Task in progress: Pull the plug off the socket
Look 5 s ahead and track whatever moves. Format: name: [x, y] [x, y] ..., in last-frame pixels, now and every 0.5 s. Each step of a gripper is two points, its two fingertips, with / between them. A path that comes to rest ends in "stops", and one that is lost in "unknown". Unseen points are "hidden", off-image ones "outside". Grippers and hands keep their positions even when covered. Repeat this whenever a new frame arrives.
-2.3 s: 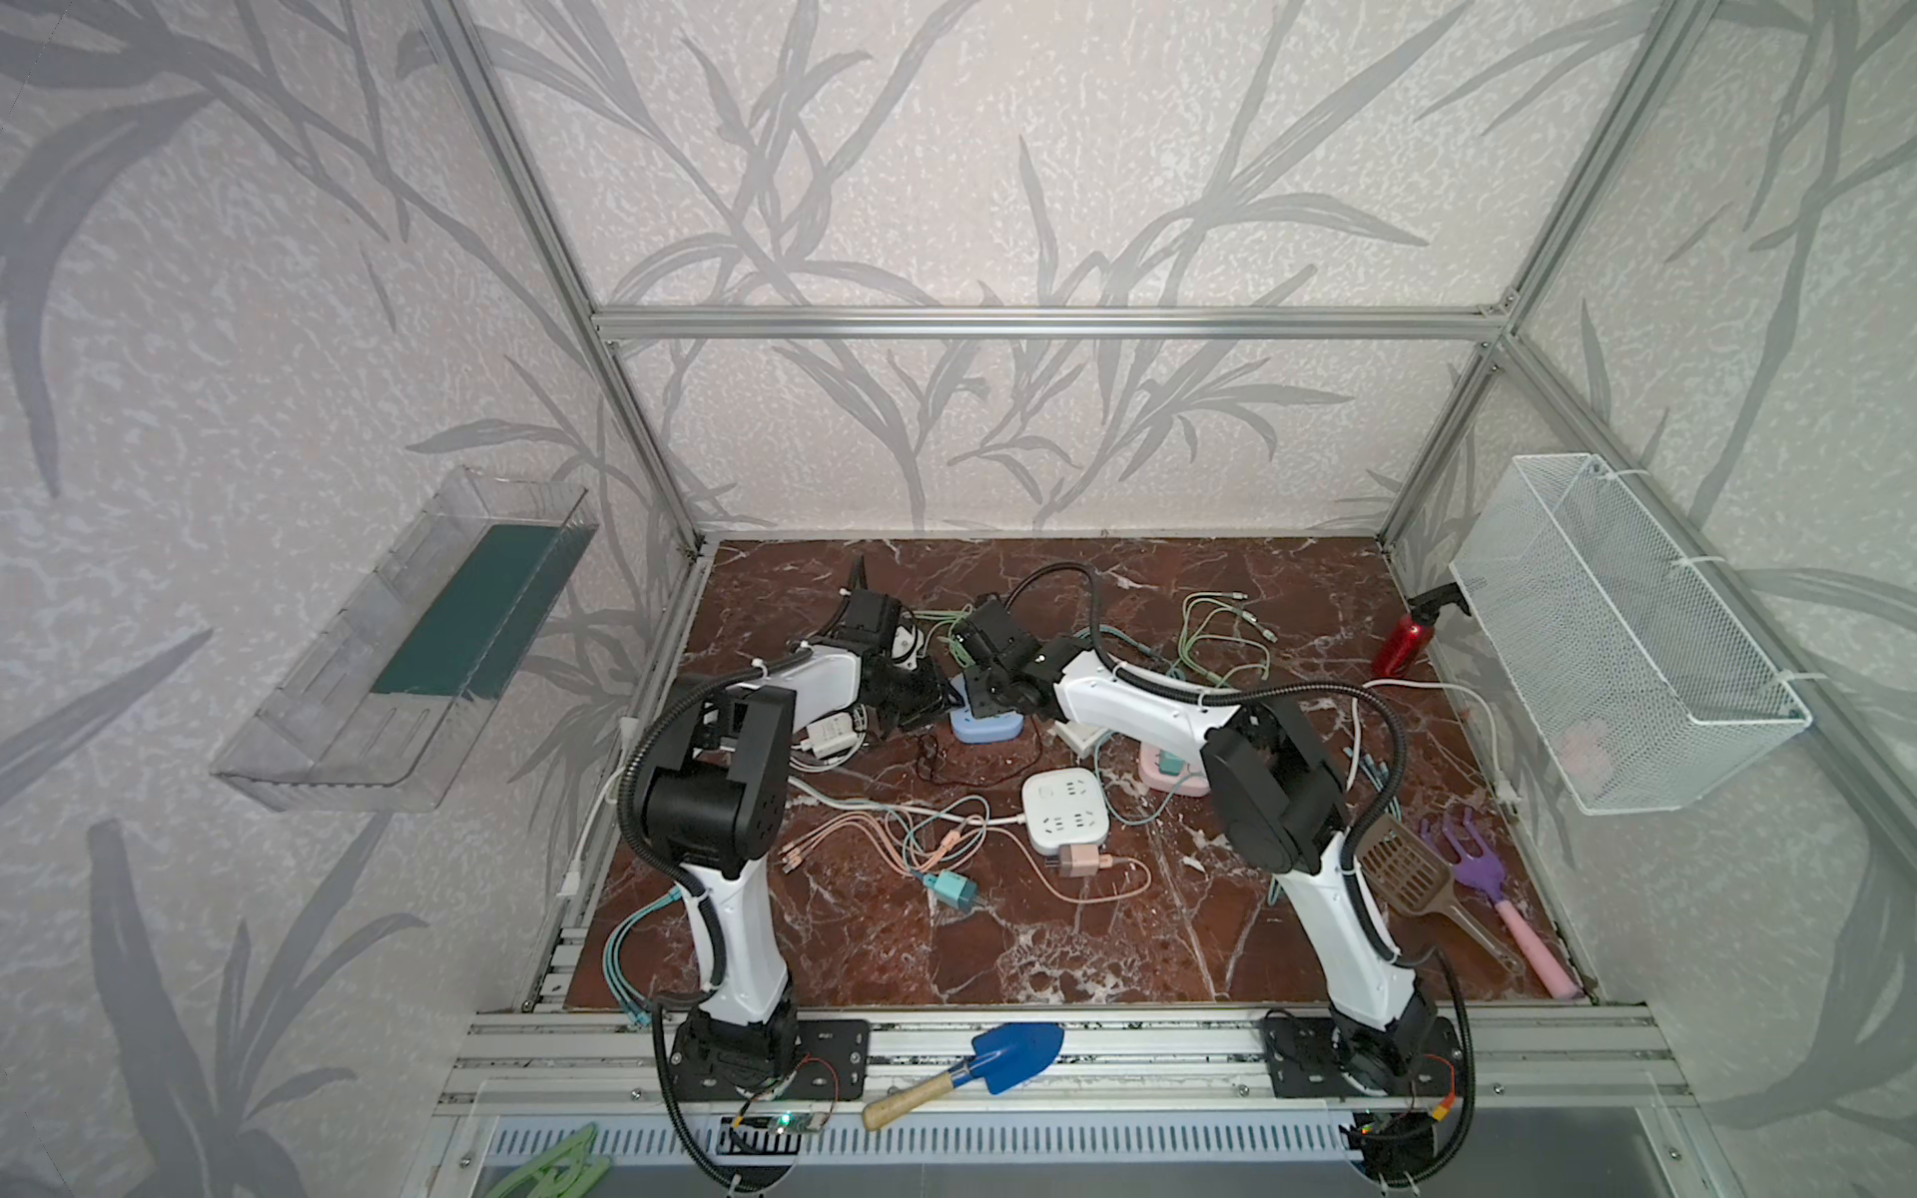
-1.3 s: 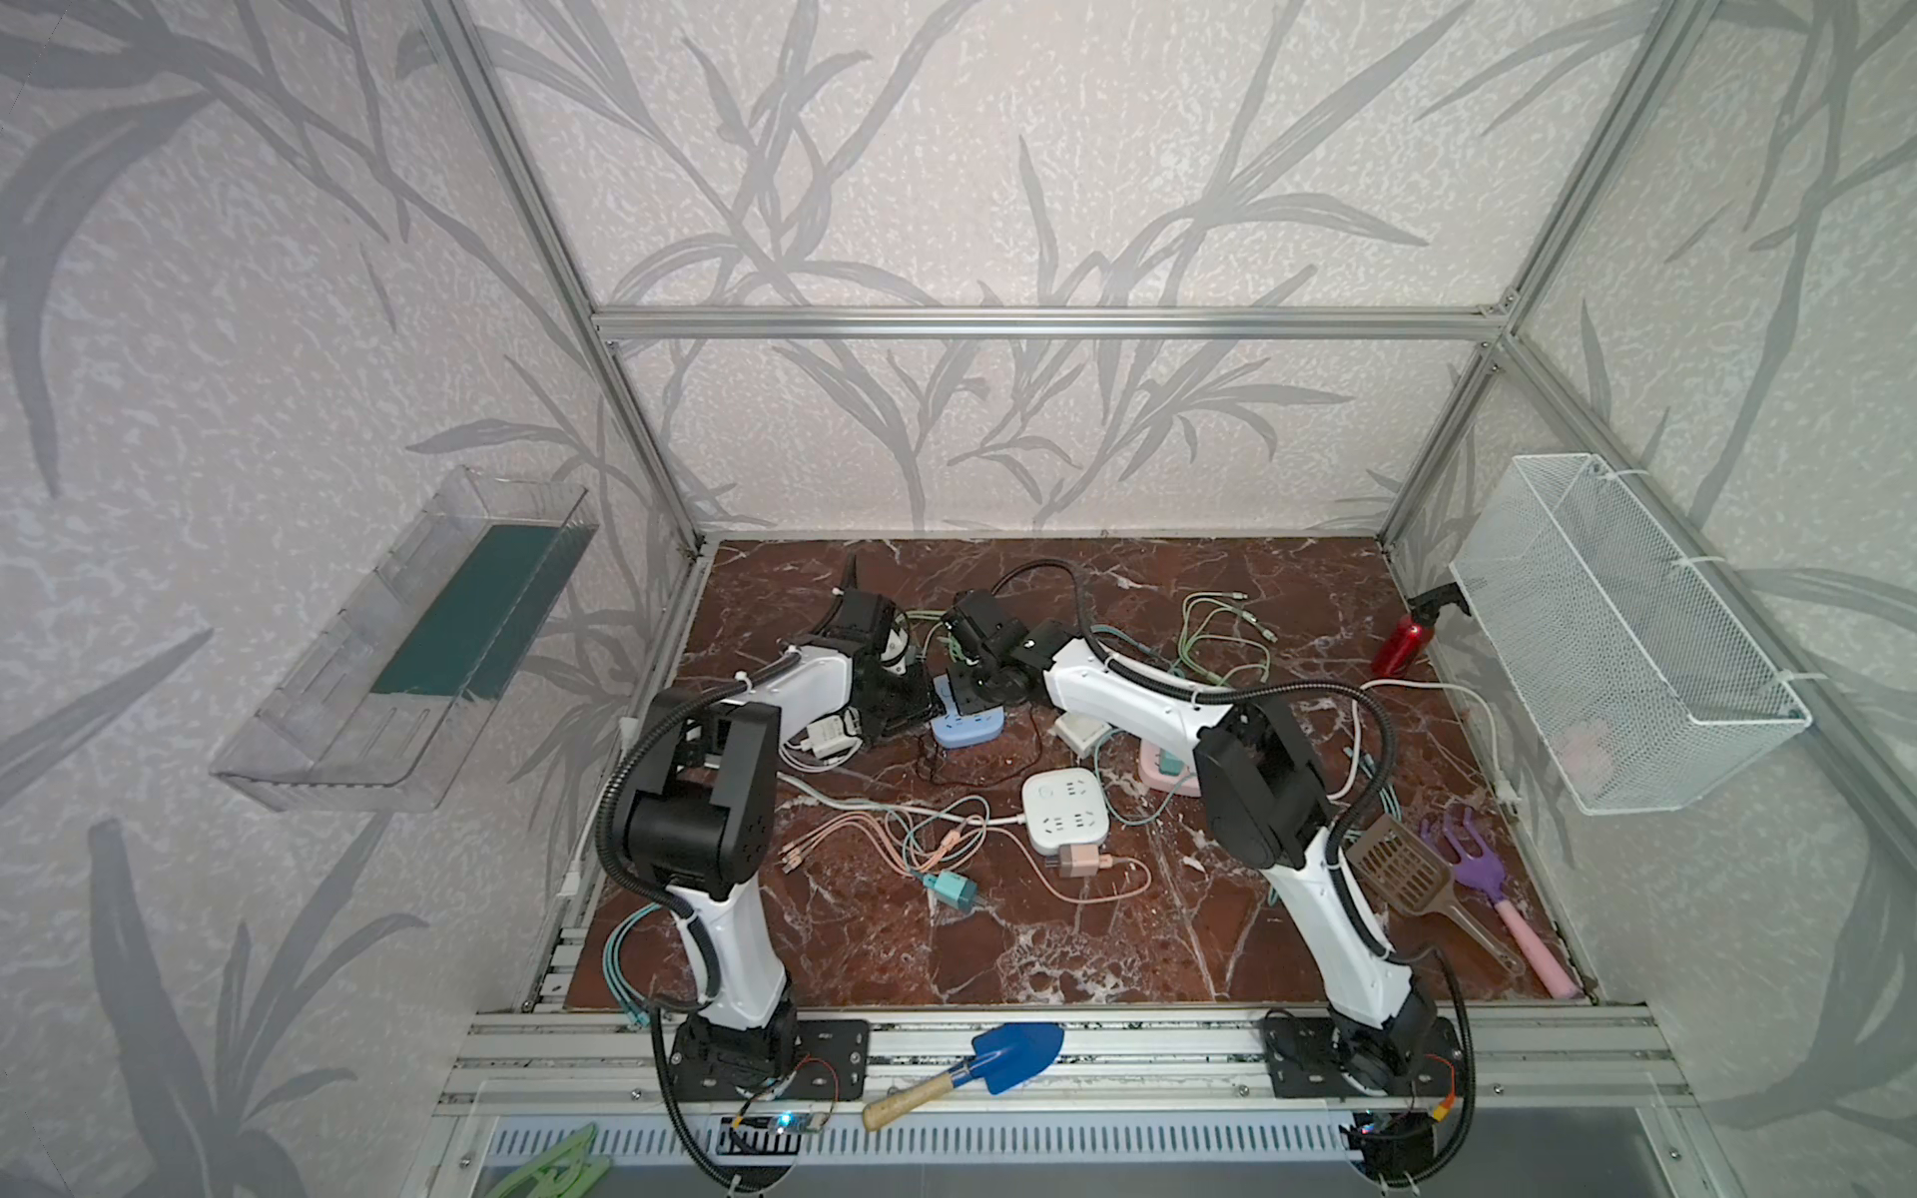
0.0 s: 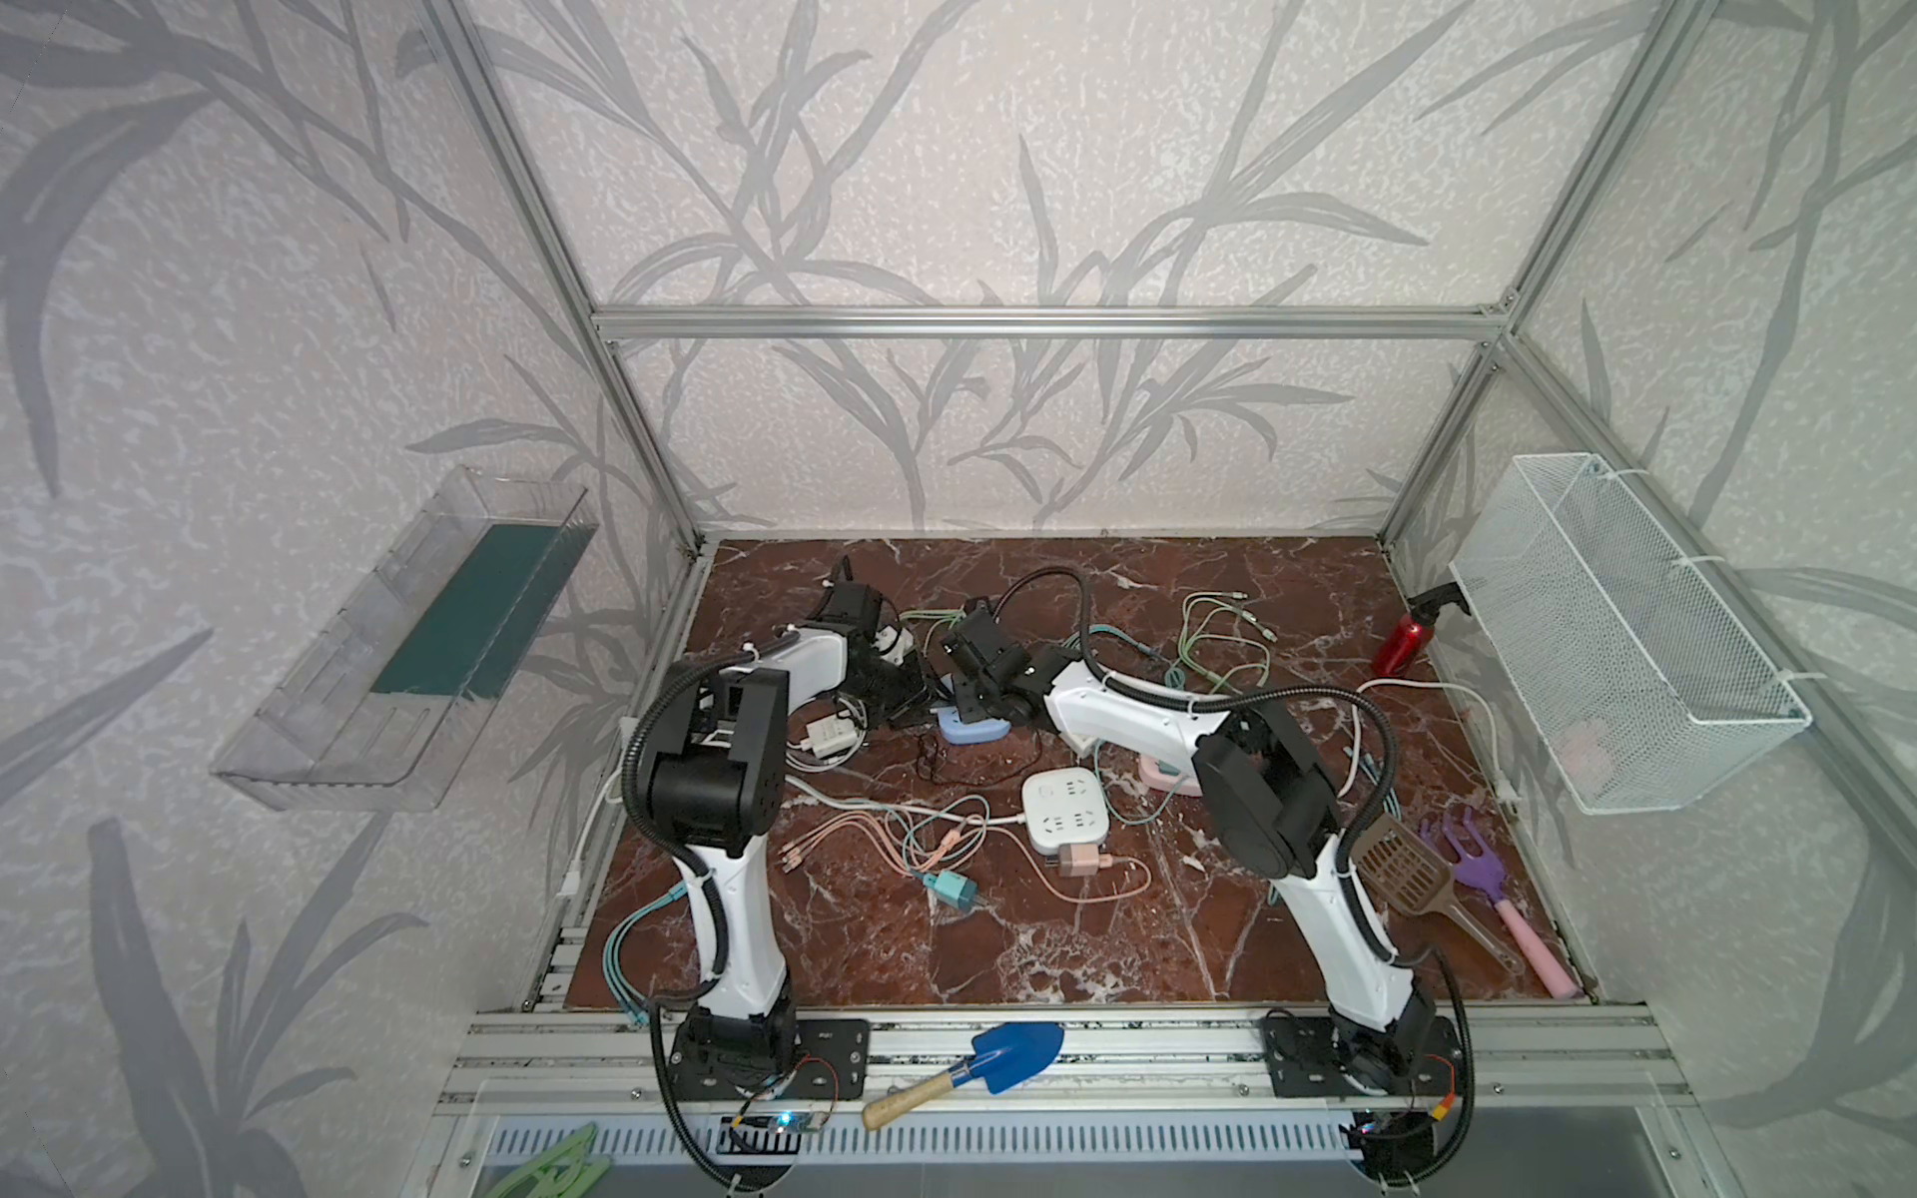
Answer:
robot's left gripper: [938, 717]/[956, 704] [947, 716]/[965, 704] [949, 705]/[967, 693] [950, 700]/[969, 689] [952, 699]/[970, 689] [937, 701]/[960, 690] [944, 683]/[977, 677] [975, 681]/[1010, 681] [996, 672]/[1013, 674] [998, 671]/[1013, 673] [998, 652]/[1013, 654]
robot's right gripper: [967, 691]/[984, 687] [976, 691]/[993, 687] [963, 707]/[996, 698] [962, 701]/[1005, 691] [964, 673]/[1008, 665] [990, 711]/[1039, 703] [1022, 671]/[1052, 671] [1016, 688]/[1043, 689] [1014, 688]/[1040, 690] [1019, 691]/[1043, 692] [1027, 704]/[1052, 704]

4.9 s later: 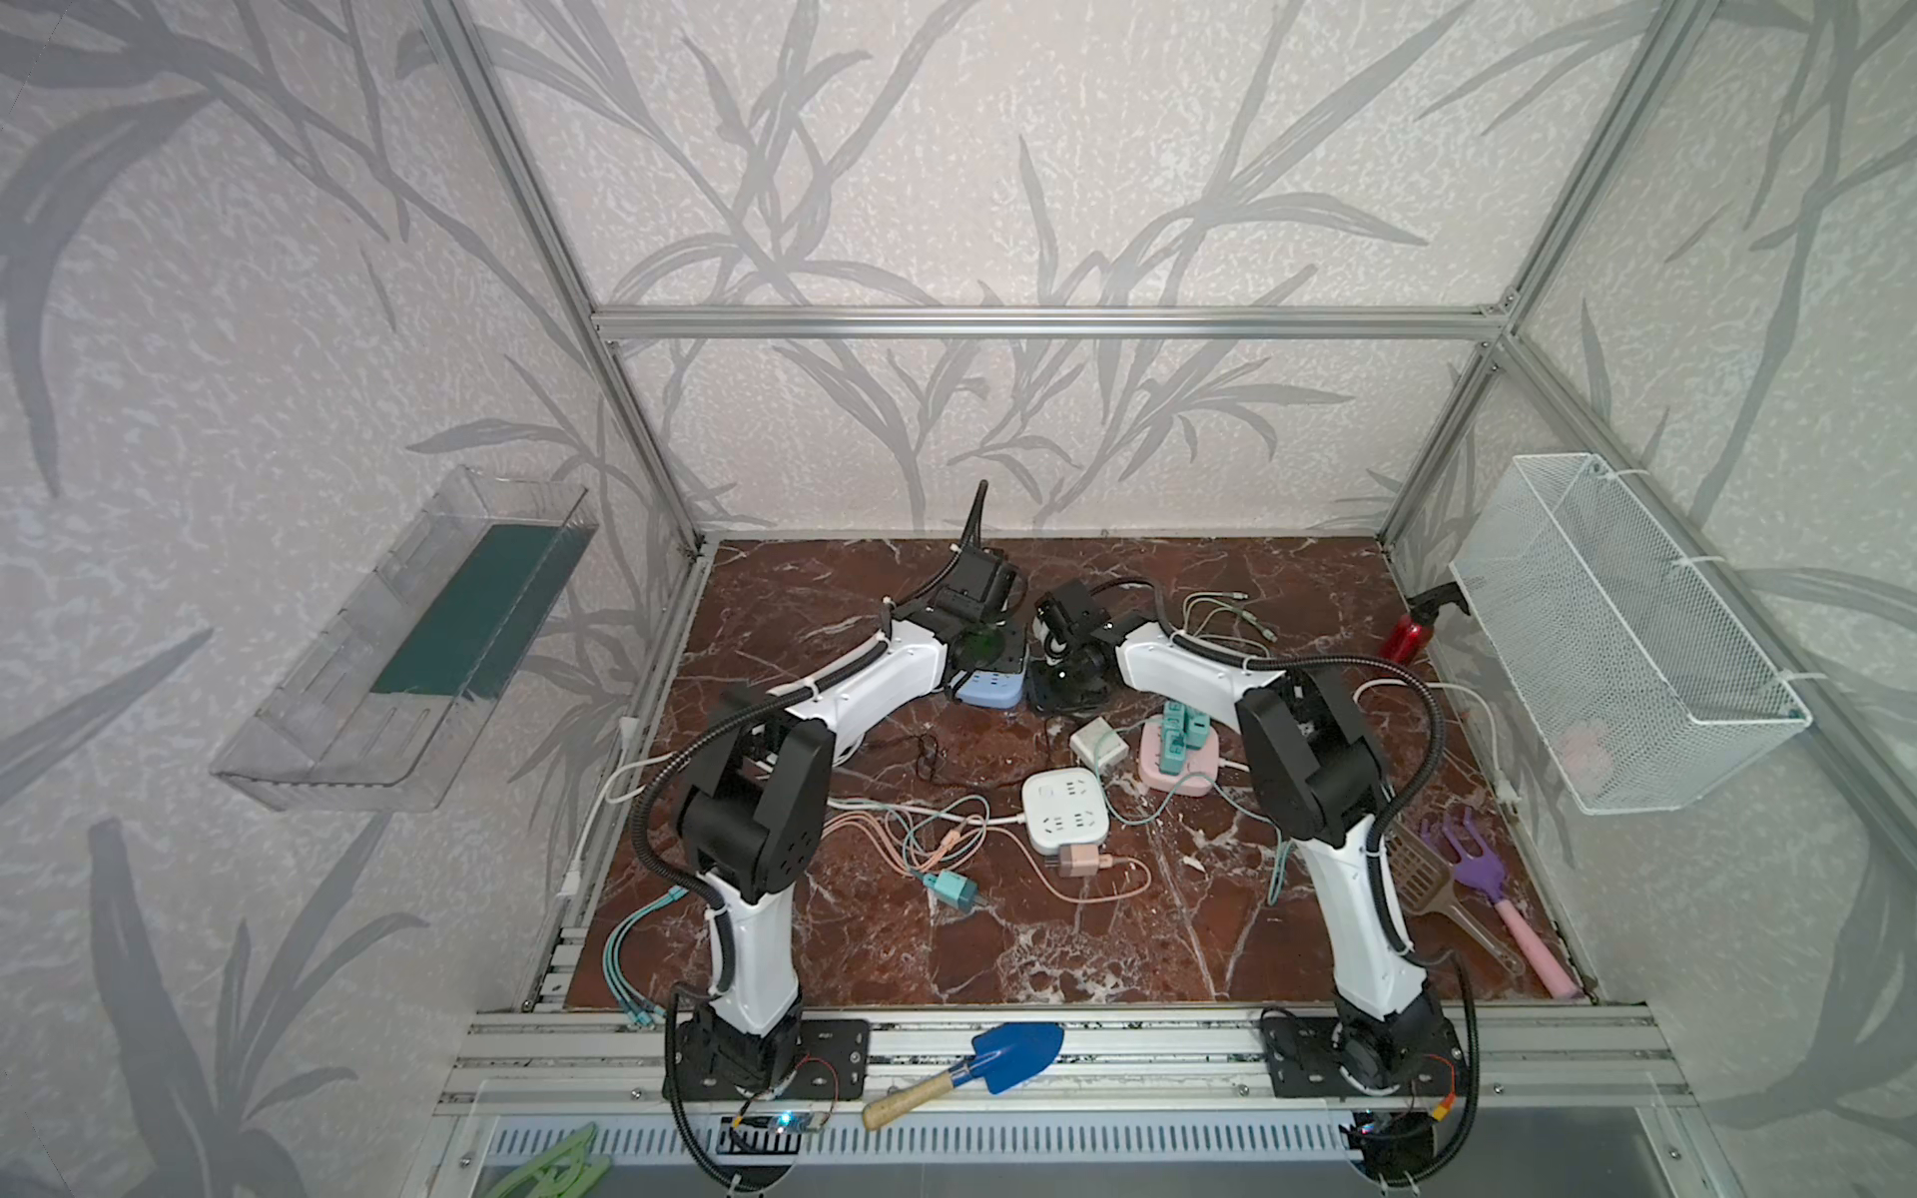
robot's left gripper: [1001, 645]/[1016, 646] [993, 679]/[1008, 681] [1001, 680]/[1016, 682] [1000, 679]/[1015, 679] [1001, 653]/[1016, 654] [985, 638]/[998, 636] [982, 649]/[1017, 639] [933, 635]/[987, 621] [1027, 691]/[1086, 698] [1113, 760]/[1158, 778] [1153, 731]/[1197, 747]
robot's right gripper: [1027, 705]/[1051, 704] [1030, 704]/[1057, 705] [1014, 699]/[1041, 703] [1012, 698]/[1035, 700] [1012, 698]/[1036, 697] [1008, 705]/[1045, 707] [1028, 673]/[1069, 672] [1149, 688]/[1196, 690] [1228, 739]/[1261, 749] [1198, 759]/[1228, 769] [1195, 757]/[1224, 766]

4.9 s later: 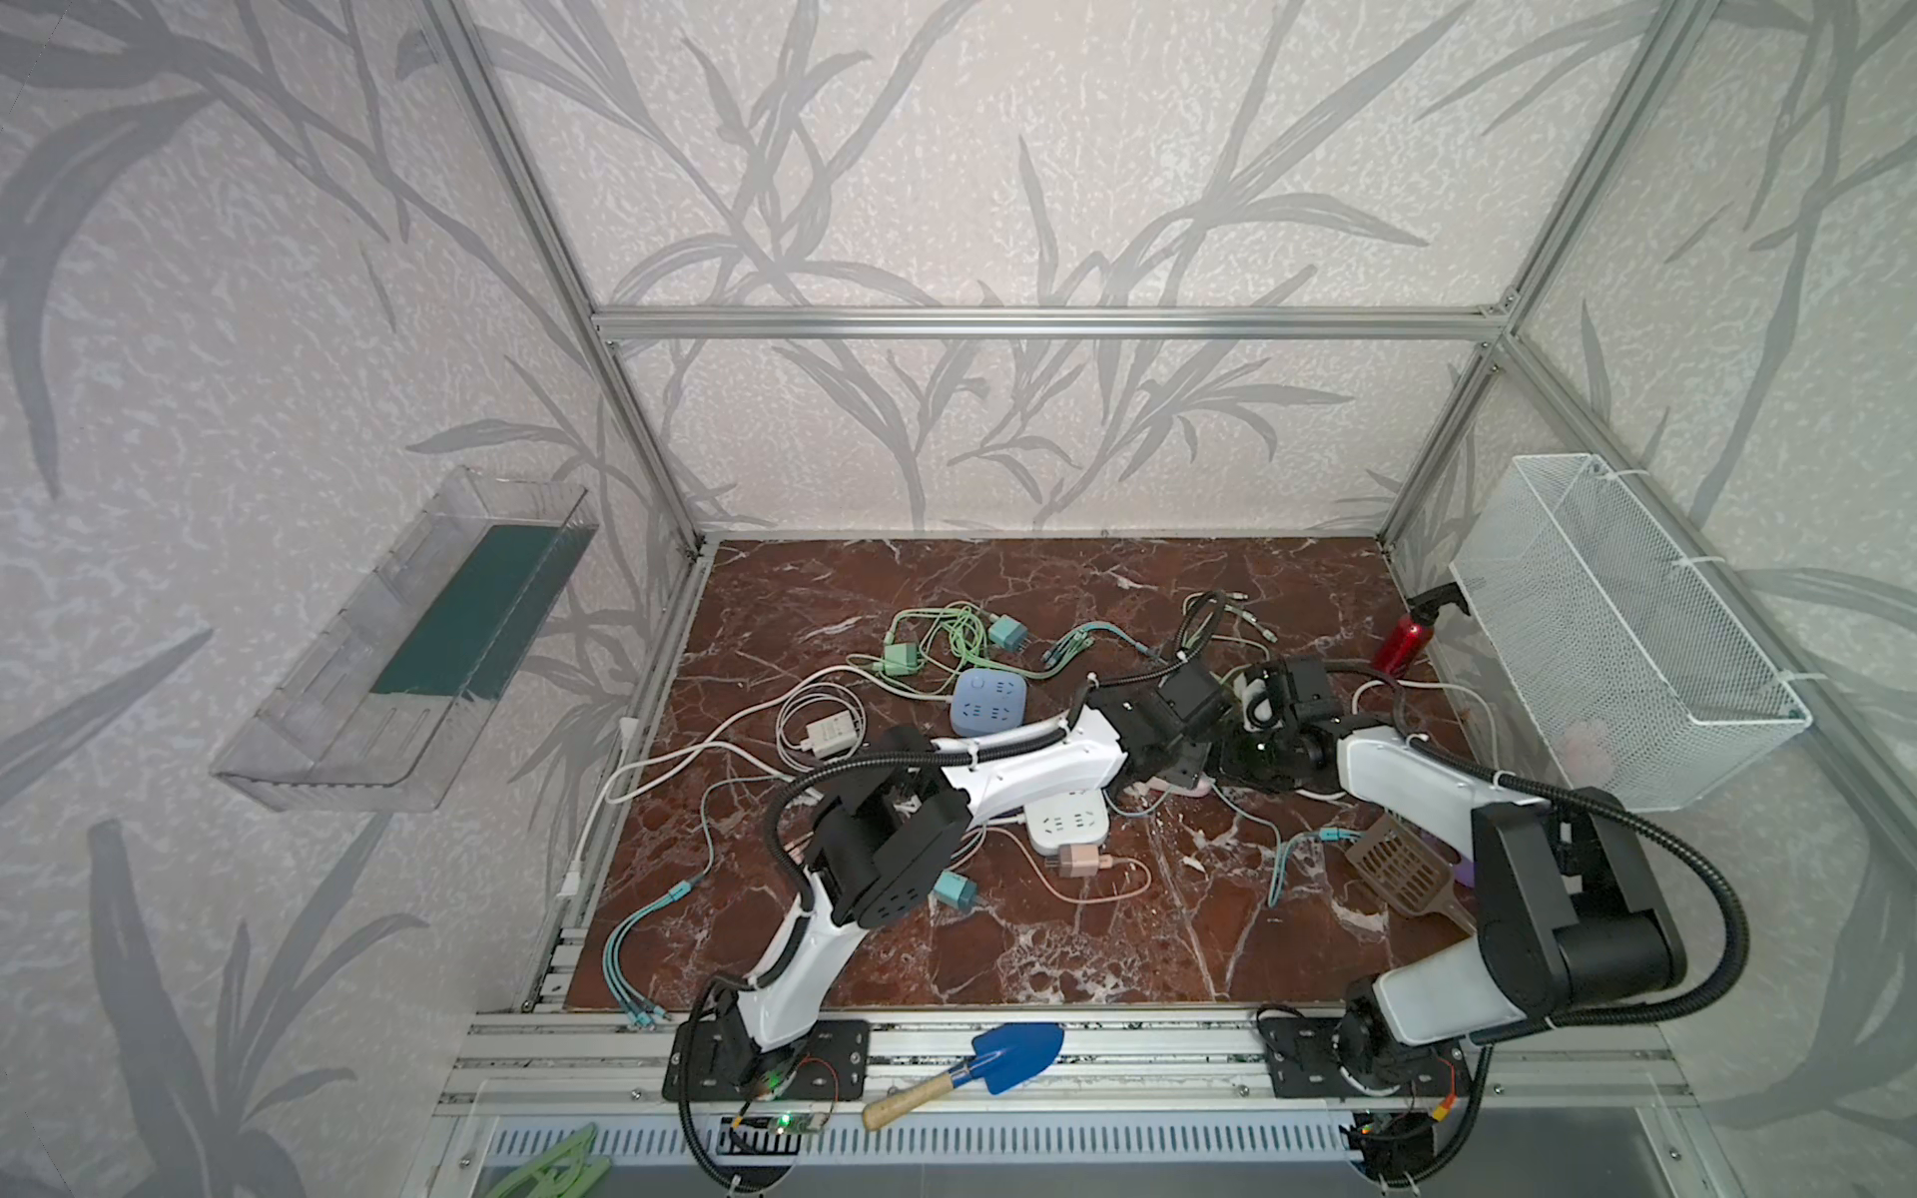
robot's left gripper: [1149, 738]/[1194, 754] [1156, 744]/[1189, 757] [1164, 749]/[1179, 755] [1168, 748]/[1183, 753] [1181, 751]/[1196, 757] [1174, 742]/[1188, 749] [1178, 712]/[1193, 719] [1123, 711]/[1137, 713] [1123, 697]/[1138, 697] [1112, 705]/[1149, 705] [1129, 719]/[1166, 720]
robot's right gripper: [1195, 757]/[1224, 767] [1195, 757]/[1223, 766] [1196, 760]/[1222, 769] [1191, 754]/[1229, 767] [1191, 753]/[1224, 762] [1187, 748]/[1216, 753] [1180, 740]/[1210, 744] [1181, 723]/[1223, 726] [1191, 735]/[1230, 720] [1183, 731]/[1211, 706] [1184, 732]/[1207, 707]

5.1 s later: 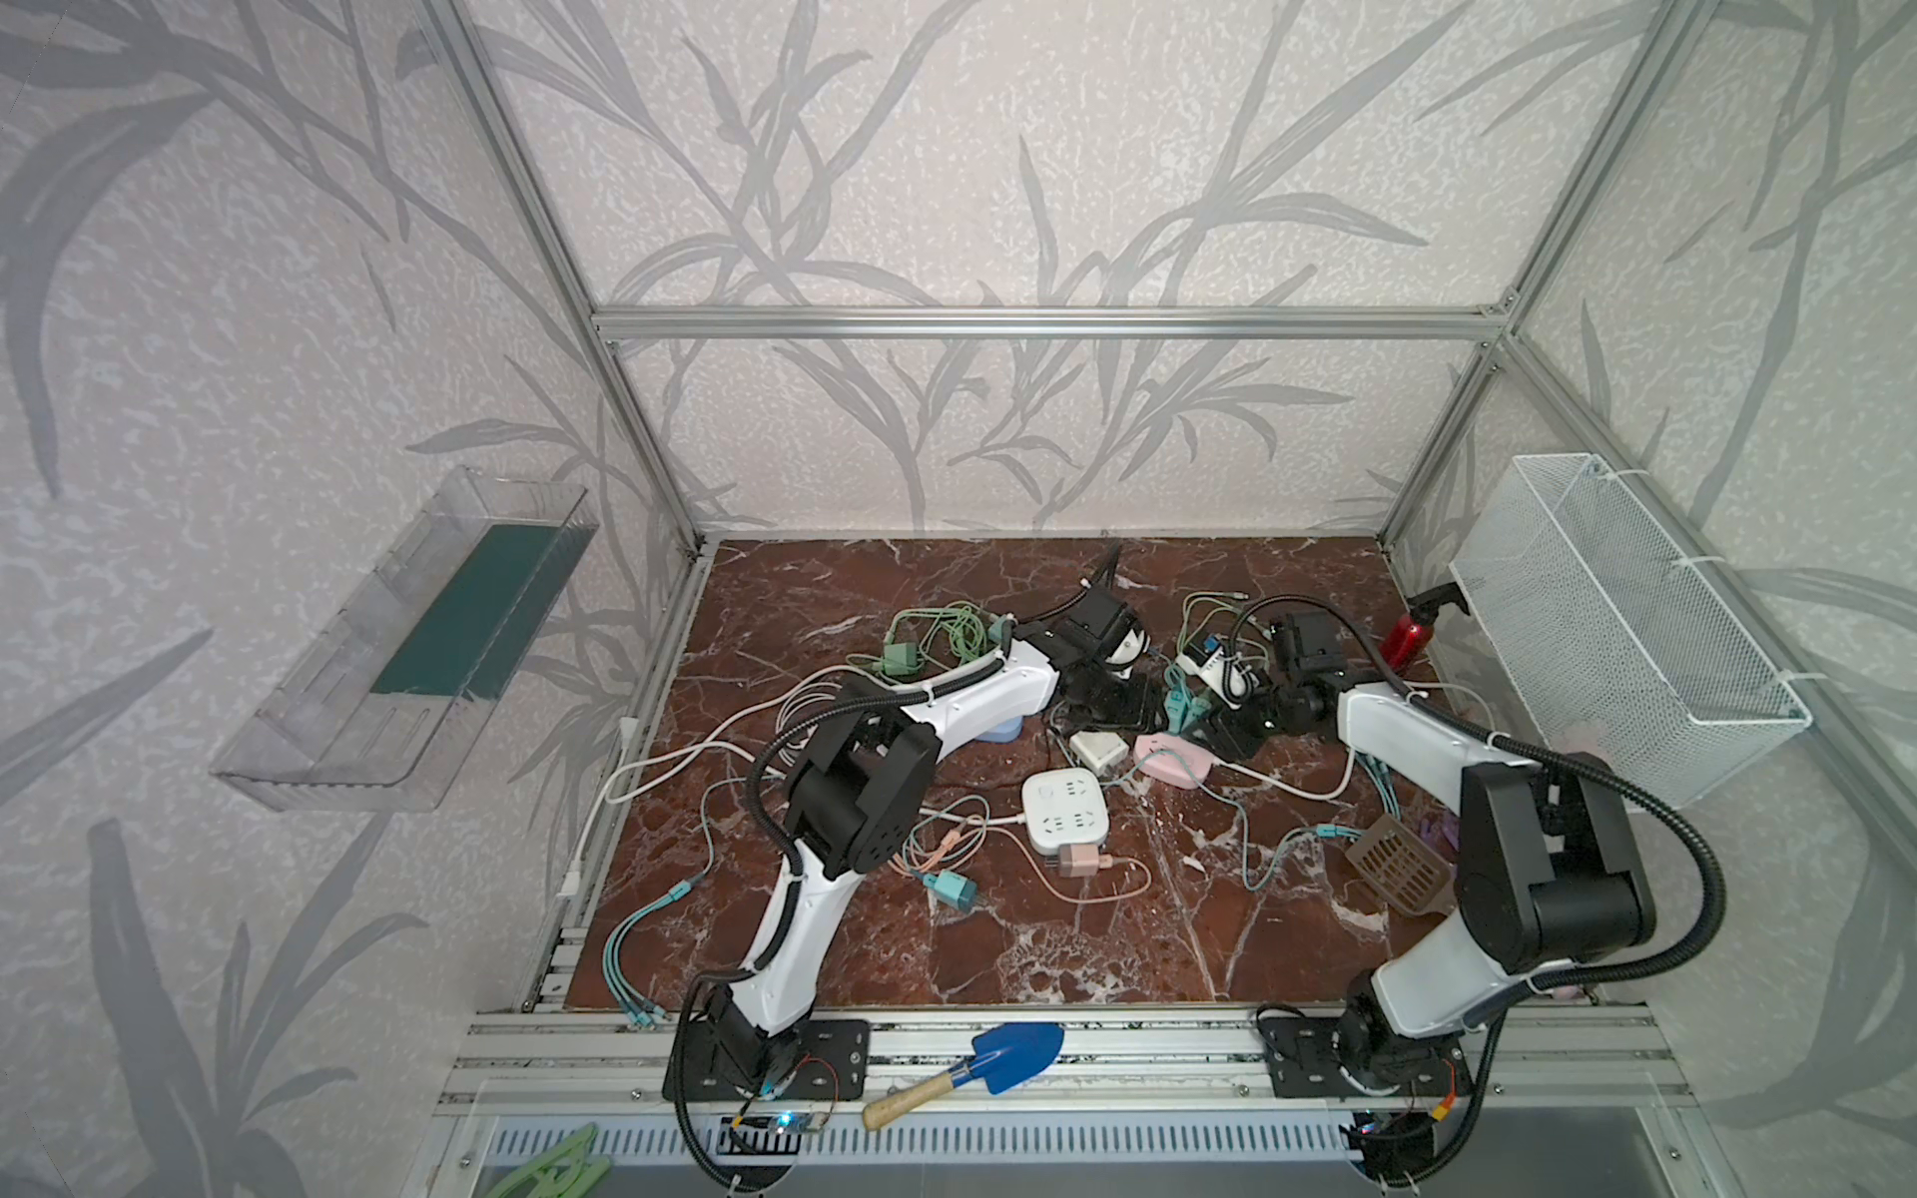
teal plug: [1198, 713] [1196, 715] [1190, 713] [1196, 713] [1199, 715] [1203, 716] [1226, 727] [1250, 745] [1231, 754] stops
robot's right gripper: [1185, 734]/[1207, 708] [1182, 733]/[1198, 711] [1177, 733]/[1192, 713] [1182, 734]/[1198, 717] [1177, 731]/[1195, 714] [1190, 728]/[1210, 714] [1218, 731]/[1241, 718] [1250, 753]/[1276, 742] [1230, 747]/[1271, 730] [1174, 745]/[1209, 717] [1155, 728]/[1178, 704]

